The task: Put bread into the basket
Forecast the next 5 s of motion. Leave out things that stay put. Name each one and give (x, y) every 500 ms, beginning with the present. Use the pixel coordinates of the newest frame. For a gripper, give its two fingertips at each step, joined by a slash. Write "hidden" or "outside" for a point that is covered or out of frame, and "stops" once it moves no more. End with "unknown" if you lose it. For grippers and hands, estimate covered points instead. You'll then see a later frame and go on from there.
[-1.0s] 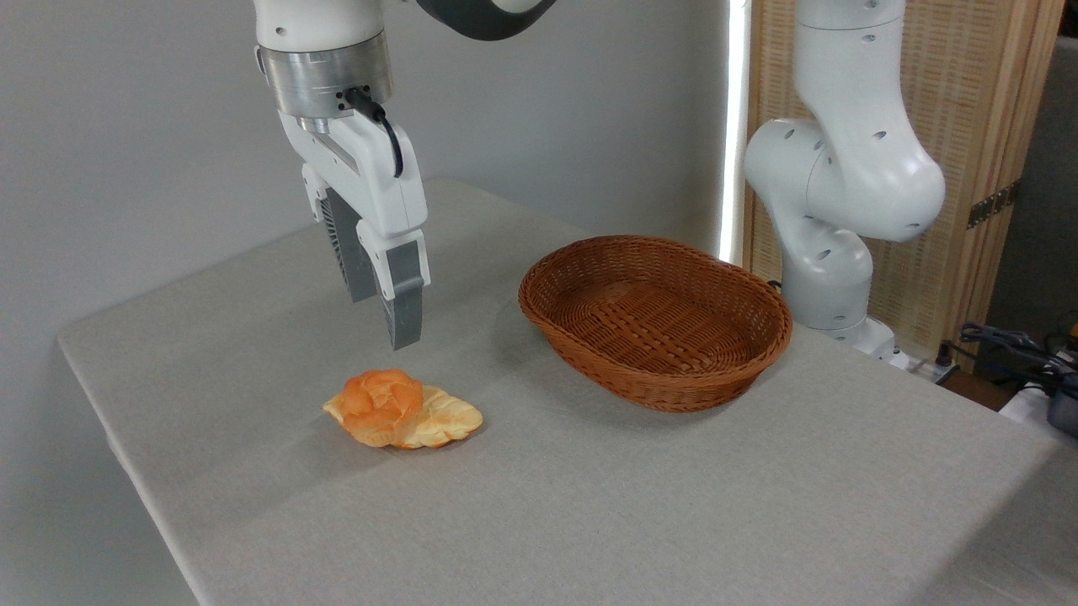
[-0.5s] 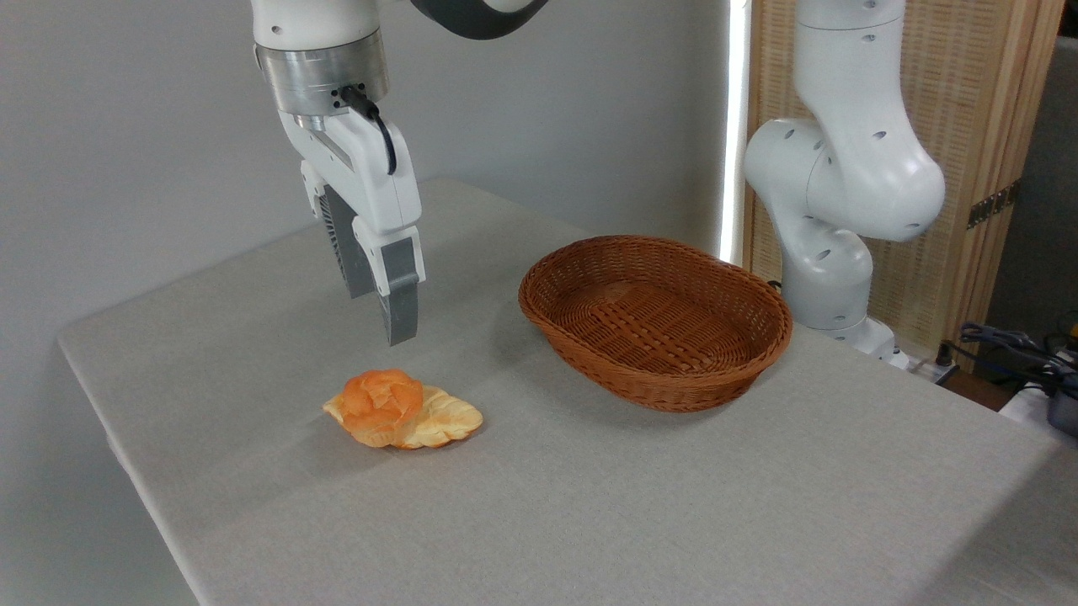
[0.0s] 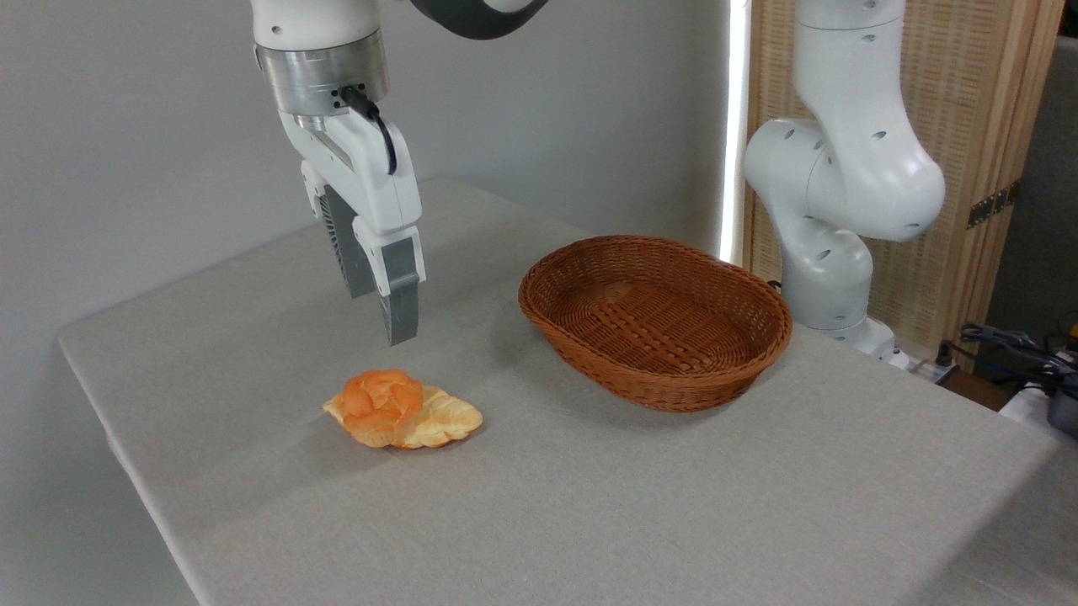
round orange bread bun: (381, 407) (381, 407) (381, 407) (381, 407) (378, 411) (377, 414) (369, 394) (437, 321) (537, 283) (600, 288) (640, 320)
robot gripper: (403, 342)/(360, 295) (406, 340)/(366, 295) (395, 370)/(358, 323) (393, 404)/(358, 356) (395, 427)/(360, 380) (393, 426)/(365, 393) (379, 401)/(356, 373) (449, 323)/(424, 300) (550, 284)/(523, 267) (611, 293)/(584, 278) (610, 305)/(571, 279)

